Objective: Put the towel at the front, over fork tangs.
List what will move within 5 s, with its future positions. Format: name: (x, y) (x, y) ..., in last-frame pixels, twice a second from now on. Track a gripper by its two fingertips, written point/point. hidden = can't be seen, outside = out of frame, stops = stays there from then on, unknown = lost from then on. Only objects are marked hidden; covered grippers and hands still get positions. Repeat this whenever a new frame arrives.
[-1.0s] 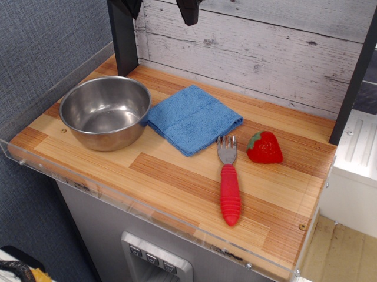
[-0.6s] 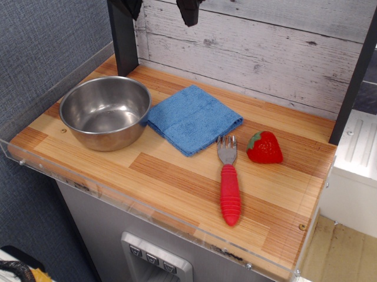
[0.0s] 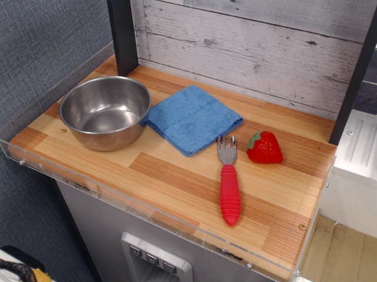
blue folded towel: (193, 120) (193, 120) (193, 120) (193, 120) (193, 120) (193, 120) (193, 120) (193, 120) (193, 120) (192, 123) (190, 135)
black robot gripper: outside (163, 25)/(213, 41) (154, 62)/(203, 81) (159, 78)/(204, 97) (170, 88)/(212, 103) (178, 106)/(218, 119) (183, 126)/(224, 137) (172, 128)/(212, 137) (164, 133)/(203, 141) (163, 138)/(203, 145) (160, 150)/(200, 156)

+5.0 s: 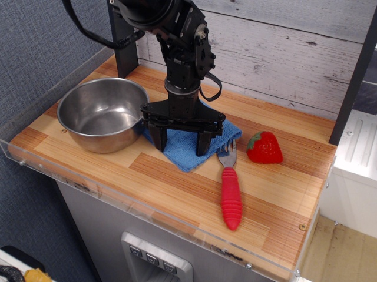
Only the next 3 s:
blue folded towel: (190, 135) (184, 153) (180, 166) (163, 176) (165, 159) (160, 173) (160, 173)
red-handled fork: (230, 184) (231, 203) (230, 206) (224, 210) stops
black robot gripper: (160, 150)/(200, 156) (154, 170)/(196, 175) (151, 181)/(194, 189) (142, 189)/(186, 200) (144, 162)/(191, 173) (147, 120)/(198, 130) (153, 74)/(208, 84)

